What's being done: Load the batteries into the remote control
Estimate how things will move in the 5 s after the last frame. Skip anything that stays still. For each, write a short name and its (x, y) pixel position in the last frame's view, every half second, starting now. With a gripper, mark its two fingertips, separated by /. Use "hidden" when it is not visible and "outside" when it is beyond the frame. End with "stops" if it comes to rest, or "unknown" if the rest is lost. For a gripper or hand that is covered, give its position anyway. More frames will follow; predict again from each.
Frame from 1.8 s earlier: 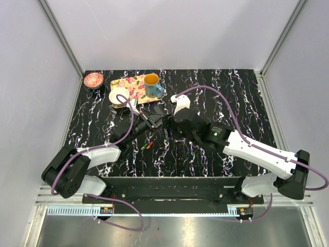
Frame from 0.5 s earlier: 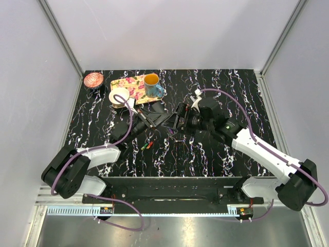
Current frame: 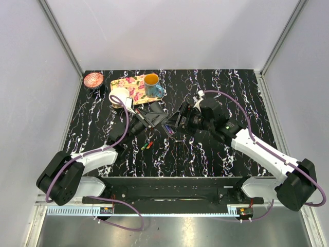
black remote control: (162, 119) (162, 119) (162, 120) (162, 120) (162, 120) (161, 121) (150, 128) (142, 134) stops
left gripper: (168, 115)/(164, 119) (168, 115)/(164, 119) (168, 116)/(164, 120) (168, 116)/(164, 120) (168, 116)/(164, 120) (166, 117)/(162, 121) (155, 123)/(152, 128) (147, 129)/(143, 134) stops
right gripper: (172, 130)/(165, 123) (171, 130)/(165, 123) (170, 129)/(164, 125) (169, 129)/(163, 126) (170, 133)/(162, 127) (171, 137)/(162, 129) (172, 140)/(167, 130) (171, 142)/(170, 132) (163, 145)/(160, 135) (155, 147)/(150, 138) (154, 148)/(149, 140)

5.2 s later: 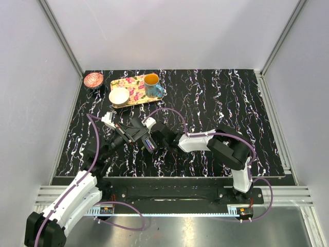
black remote control: (144, 135) (144, 135) (144, 134) (143, 134) (143, 134) (143, 134) (143, 134) (141, 129) (139, 124) (134, 113) (131, 105)
left gripper: (148, 130)/(145, 135) (148, 129)/(145, 134) (148, 129)/(144, 134) (147, 128)/(144, 133) (147, 128)/(144, 133) (147, 128)/(144, 133) (147, 129)/(144, 133) (145, 124)/(142, 129) (144, 118)/(140, 124) (139, 108)/(136, 113) (137, 100)/(134, 106)

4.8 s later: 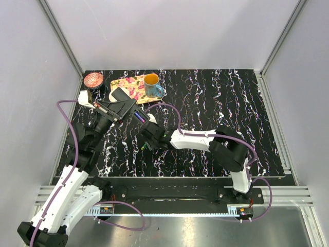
right gripper: (151, 150)/(145, 142) (153, 151)/(147, 142) (153, 151)/(147, 142) (156, 145)/(150, 138) (155, 147)/(149, 139) (153, 151)/(147, 142) (153, 152)/(147, 143) (153, 152)/(147, 143) (156, 149)/(150, 141) (159, 146)/(154, 139) (153, 149)/(146, 139)

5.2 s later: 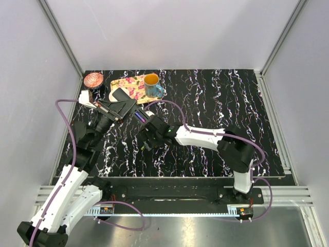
black remote control: (131, 105) (132, 108) (132, 108) (132, 108) (132, 108) (134, 111) (140, 122) (145, 132) (145, 134) stops
left gripper: (137, 100)/(133, 106) (137, 102)/(134, 108) (137, 102)/(134, 108) (137, 102)/(134, 108) (138, 102)/(135, 108) (139, 105)/(136, 110) (145, 117)/(142, 122) (150, 128)/(147, 133) (150, 129)/(147, 134) stops
right gripper: (150, 150)/(142, 139) (152, 152)/(145, 144) (153, 151)/(147, 143) (155, 148)/(152, 143) (157, 146)/(154, 142) (176, 140)/(173, 137) (182, 144)/(179, 140) (186, 147)/(183, 143) (186, 153)/(183, 148) (185, 147)/(182, 143) (190, 129)/(187, 126)

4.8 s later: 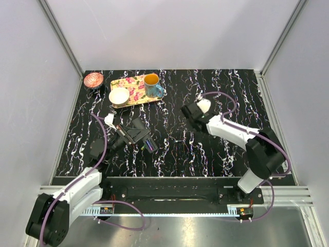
right gripper: (191, 131)/(188, 128) (190, 126)/(187, 122) (190, 124)/(186, 120) (191, 126)/(186, 121) (190, 121)/(184, 116) (186, 128)/(180, 129) (186, 129)/(178, 131) (188, 127)/(181, 130) (189, 125)/(183, 128) (191, 122)/(185, 125) (192, 121)/(187, 123)

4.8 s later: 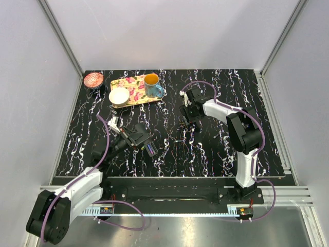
red-orange battery: hidden hidden hidden (190, 123) (189, 131) (189, 131) hidden (189, 131) (189, 131) (189, 131) hidden
right gripper: (192, 121)/(187, 123) (192, 120)/(188, 122) (195, 118)/(191, 116) (195, 126)/(190, 120) (194, 136)/(188, 128) (194, 136)/(187, 127) (194, 135)/(185, 124) (190, 121)/(183, 118) (192, 130)/(185, 132) (192, 131)/(186, 134) (192, 132)/(187, 135)

